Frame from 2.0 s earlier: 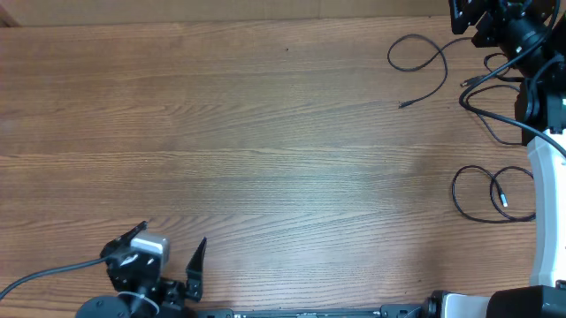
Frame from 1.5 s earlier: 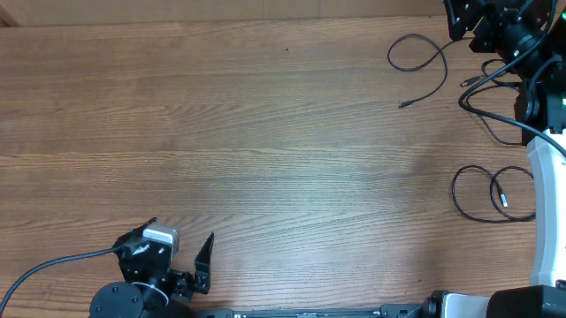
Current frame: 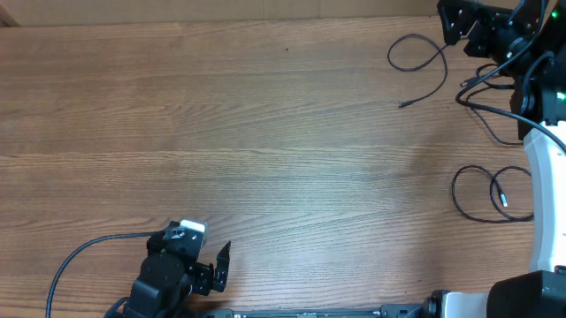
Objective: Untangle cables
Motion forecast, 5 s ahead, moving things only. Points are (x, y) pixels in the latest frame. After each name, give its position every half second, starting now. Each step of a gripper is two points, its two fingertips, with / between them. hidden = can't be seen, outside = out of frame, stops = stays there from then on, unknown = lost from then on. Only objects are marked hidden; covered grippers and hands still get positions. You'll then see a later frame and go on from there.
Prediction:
robot's right gripper: (442, 5)/(482, 10) (452, 7)/(494, 18) (456, 17)/(499, 31) (456, 8)/(499, 20) (473, 58)/(524, 72) (474, 133)/(528, 146) (438, 161)/(483, 167) (424, 172)/(467, 177) (420, 175)/(464, 178) (416, 176)/(460, 180) (421, 174)/(466, 178)

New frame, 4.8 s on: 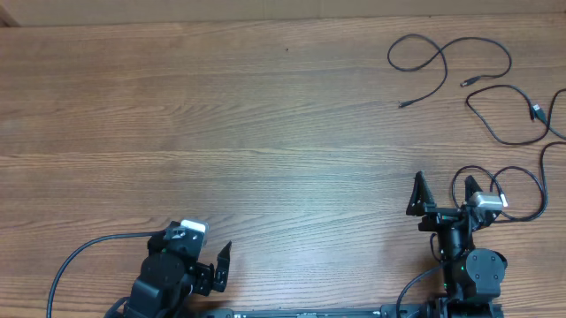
robot's left gripper: (183, 231)/(229, 245) (183, 231)/(229, 245) (183, 231)/(229, 245) (183, 231)/(229, 245) (183, 231)/(229, 245) (183, 231)/(229, 245) (183, 232)/(229, 245) (164, 222)/(212, 226) (117, 177)/(169, 168) (146, 171)/(196, 180) (132, 187)/(181, 180)

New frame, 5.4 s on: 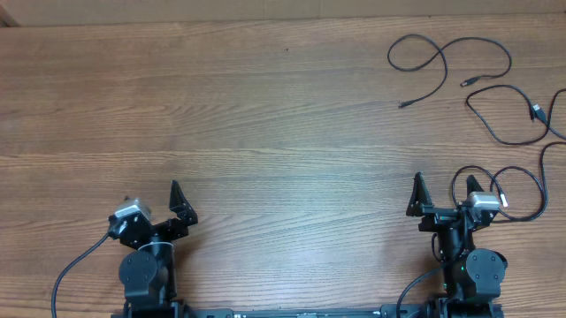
robot's left gripper: (131, 198)/(174, 183) (124, 193)/(167, 178) (129, 193)/(176, 183) (152, 181)/(201, 190) (159, 181)/(208, 190) (162, 180)/(210, 192) (163, 181)/(211, 193) (169, 184)/(214, 197) (170, 183)/(214, 196) (164, 173)/(212, 187) (169, 179)/(216, 193)

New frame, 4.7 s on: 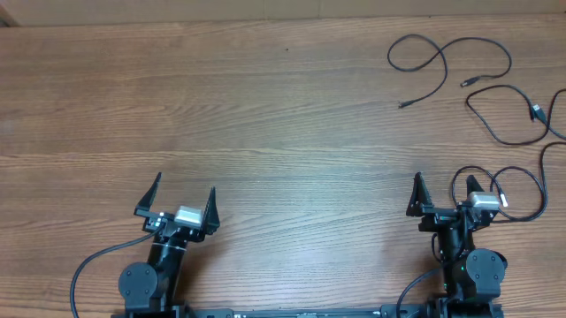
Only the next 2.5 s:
robot's left gripper: (162, 175)/(211, 188) (152, 183)/(201, 188) (146, 186)/(196, 187) stops

